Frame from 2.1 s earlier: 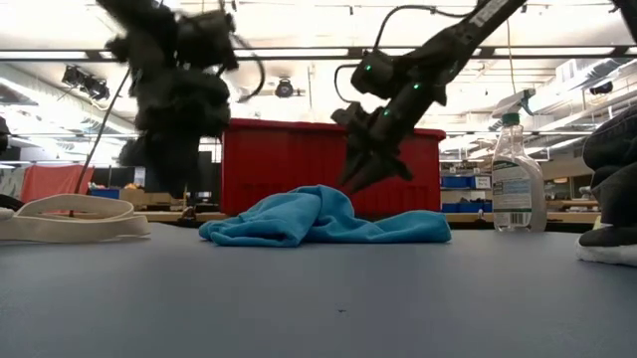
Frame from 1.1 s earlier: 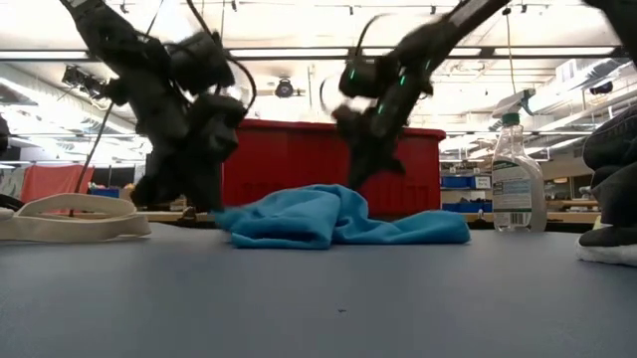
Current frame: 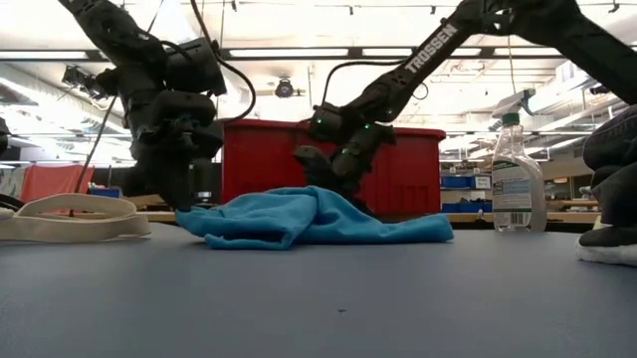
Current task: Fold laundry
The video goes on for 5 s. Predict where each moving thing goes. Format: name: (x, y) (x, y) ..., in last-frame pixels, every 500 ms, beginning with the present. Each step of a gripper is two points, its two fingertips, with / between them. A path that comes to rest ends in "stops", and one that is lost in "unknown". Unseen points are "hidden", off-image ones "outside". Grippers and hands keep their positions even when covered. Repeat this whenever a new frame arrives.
blue cloth: (315, 221) (323, 181) (330, 151) (335, 157) (340, 164) (363, 164) (352, 132) (340, 99) (326, 124) (313, 149) (290, 192)
robot's left gripper: (185, 213)/(185, 213) (209, 184)/(209, 184) (301, 52)/(301, 52) (330, 58)/(330, 58) (345, 47)/(345, 47) (342, 53)/(342, 53) (278, 49)/(284, 34) (314, 53)/(328, 20) (317, 24)/(319, 20) (305, 55)/(305, 50) (260, 126)/(261, 118)
robot's right gripper: (303, 223)/(315, 234) (334, 162)/(335, 163) (348, 57)/(349, 58) (340, 55)/(344, 64) (330, 78)/(346, 98) (334, 83)/(335, 85) (358, 50)/(359, 52) (349, 16)/(350, 18) (349, 19)/(349, 20) (338, 76)/(339, 78) (327, 142)/(329, 145)

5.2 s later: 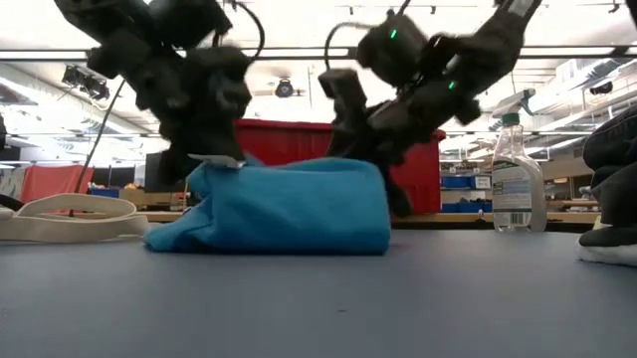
blue cloth: (281, 210) (263, 214) (249, 218) (284, 220) (348, 222) (358, 181) (325, 121) (306, 86) hidden hidden hidden
red plastic bin: (329, 168) (329, 168) (329, 168) (329, 168) (329, 168) (329, 168) (329, 168) (329, 168) (328, 168) (319, 167) (309, 165)
robot's left gripper: (243, 184)/(246, 179) (234, 201)/(248, 185) (182, 181)/(218, 144) (203, 240)/(260, 200) (292, 257)/(306, 244) (325, 146)/(325, 145) (294, 62)/(294, 61) (288, 94)/(289, 93) (293, 159)/(294, 159) (270, 168)/(277, 159) (281, 143)/(290, 133)
robot's right gripper: (319, 197)/(322, 202) (323, 165)/(339, 188) (371, 149)/(387, 171) (391, 144)/(407, 167) (405, 151)/(421, 173) (406, 153)/(421, 174) (387, 162)/(403, 180) (367, 156)/(382, 172) (375, 162)/(390, 176) stops

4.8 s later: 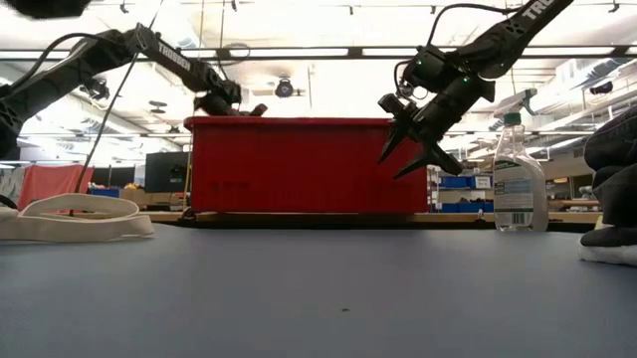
folded navy garment: hidden hidden hidden hidden (629, 109) (631, 96) (595, 77) (484, 87) (404, 100) (400, 95) (389, 99)
folded dark gray garment: (619, 177) (619, 177) (620, 178) (622, 179) (624, 180) (616, 177) (558, 170) (465, 160) (421, 150) (420, 147) (409, 151)
folded white garment: (617, 254) (617, 254) (617, 252) (618, 250) (619, 247) (612, 248) (572, 243) (492, 219) (445, 198) (444, 197) (431, 198)
folded yellow garment: hidden hidden hidden hidden hidden hidden hidden (554, 251) (504, 232) (504, 232) (492, 231)
robot's left gripper: (264, 158)/(275, 146) (302, 119)/(307, 111) (330, 43)/(333, 28) (413, 20)/outside (427, 51)/(446, 6) (384, 104)/(406, 64) (340, 76)/(357, 45) (297, 50)/(311, 19) (226, 29)/outside (263, 96)/(289, 36) (282, 142)/(302, 74)
robot's right gripper: (377, 162)/(392, 176) (369, 137)/(381, 154) (453, 99)/(467, 118) outside outside outside outside (508, 179)/(513, 189) (422, 90)/(434, 117) (464, 41)/(494, 96) (535, 65)/(584, 122)

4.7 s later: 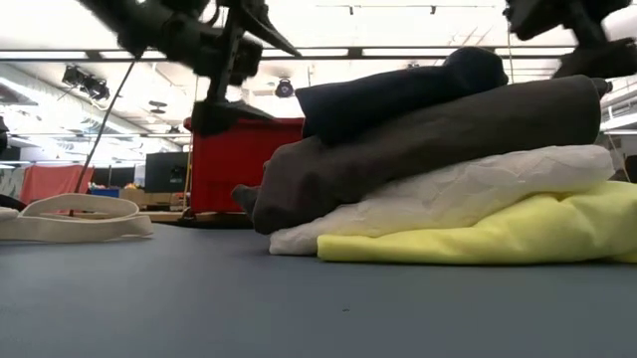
folded navy garment: (400, 95) (382, 102) (368, 109) (369, 116) (376, 100) (375, 39) (380, 29) hidden hidden hidden (343, 2)
folded dark gray garment: (420, 147) (401, 154) (384, 160) (378, 163) (378, 142) (377, 88) (374, 88) (353, 72) (348, 84) (343, 95) (338, 107)
folded white garment: (444, 197) (423, 199) (402, 202) (388, 202) (383, 196) (380, 187) stops
folded yellow garment: (504, 232) (485, 231) (465, 230) (447, 229) (437, 229) (428, 229) stops
robot's left gripper: (277, 119)/(299, 55) (302, 149)/(320, 78) (319, 182)/(336, 115) (356, 194)/(367, 155) (372, 151)/(373, 139) (359, 82)/(360, 70) (372, 56)/(373, 42) (358, 18)/(360, 7) (320, 24)/(321, 16) (304, 19)/(304, 12) (329, 13)/(330, 5)
robot's right gripper: (509, 39)/(543, 96) (510, 76)/(564, 145) (456, 115)/(499, 177) (424, 160)/(460, 212) (431, 163)/(440, 179) (425, 87)/(430, 104) (431, 67)/(436, 84) (408, 16)/(409, 30) (363, 19)/(364, 30) (351, 25)/(354, 35) (391, 27)/(396, 36)

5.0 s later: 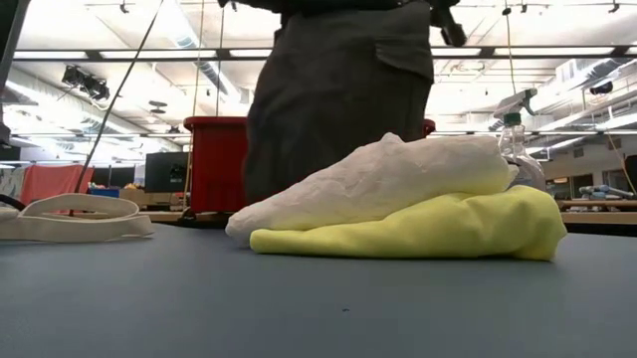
folded navy garment: (343, 2) (351, 31) (358, 61) (366, 85) (376, 86) (385, 87) (390, 90) (386, 93) (375, 87) (360, 87) (359, 58)
folded dark gray garment: (338, 107) (351, 122) (363, 136) (374, 147) (375, 149) (377, 150) (373, 151) (361, 150) (347, 146) (332, 147) (324, 104)
folded white garment: (380, 188) (378, 190) (376, 192) (374, 194) (374, 196) (374, 198) (374, 200) (370, 202) (358, 198) (348, 192) (338, 141)
folded yellow garment: (428, 229) (424, 228) (421, 228) (418, 228) (420, 228) (421, 229) (422, 229) (419, 230) (403, 228) (386, 224) (361, 193)
robot's left gripper: (329, 13)/(330, 5) (350, 39)/(354, 30) (326, 104)/(336, 90) (297, 143)/(324, 113) (240, 125)/(267, 91) (240, 176)/(266, 129) (261, 234)/(287, 189) (293, 238)/(317, 192) (303, 233)/(327, 192) (323, 229)/(340, 199) (332, 162)/(335, 153)
robot's right gripper: (391, 27)/(396, 36) (439, 43)/(446, 55) (449, 101)/(459, 117) (437, 88)/(475, 148) (506, 116)/(555, 165) (528, 123)/(583, 182) (515, 166)/(567, 223) (473, 186)/(518, 237) (421, 193)/(458, 245) (390, 200)/(418, 241) (381, 159)/(390, 178)

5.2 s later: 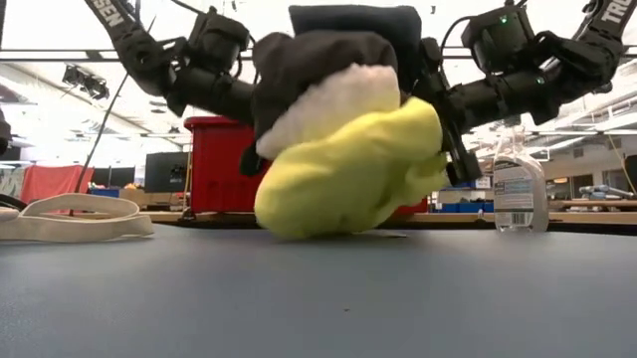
red plastic bin: (309, 165) (309, 165) (309, 165) (309, 165) (309, 165) (309, 165) (309, 165) (309, 165) (310, 167) (332, 173) (332, 173)
folded navy garment: (358, 38) (373, 5) hidden (314, 19) (303, 111) hidden hidden hidden hidden hidden hidden
folded dark gray garment: (320, 76) (323, 20) (314, 2) (301, 47) hidden hidden hidden hidden hidden hidden hidden
folded white garment: (332, 108) (323, 50) (309, 23) (298, 68) hidden hidden hidden hidden hidden hidden hidden
folded yellow garment: (348, 173) (350, 131) (330, 84) (315, 97) hidden hidden hidden hidden hidden hidden hidden
robot's left gripper: (330, 127)/(333, 119) (337, 62)/(340, 55) (316, 20)/(318, 14) (299, 59)/(300, 55) (285, 155)/(293, 144) (285, 161)/(296, 149) (273, 129)/(283, 120) (281, 64)/(281, 57) (281, 144)/(281, 143) (299, 135)/(299, 135) (310, 92)/(310, 92)
robot's right gripper: (374, 126)/(380, 145) (361, 67)/(363, 82) (338, 26)/(339, 39) (323, 58)/(324, 68) (328, 125)/(337, 148) (342, 115)/(356, 137) (361, 90)/(377, 109) (356, 68)/(364, 86) (363, 124)/(370, 128) (386, 136)/(391, 137) (370, 77)/(372, 79)

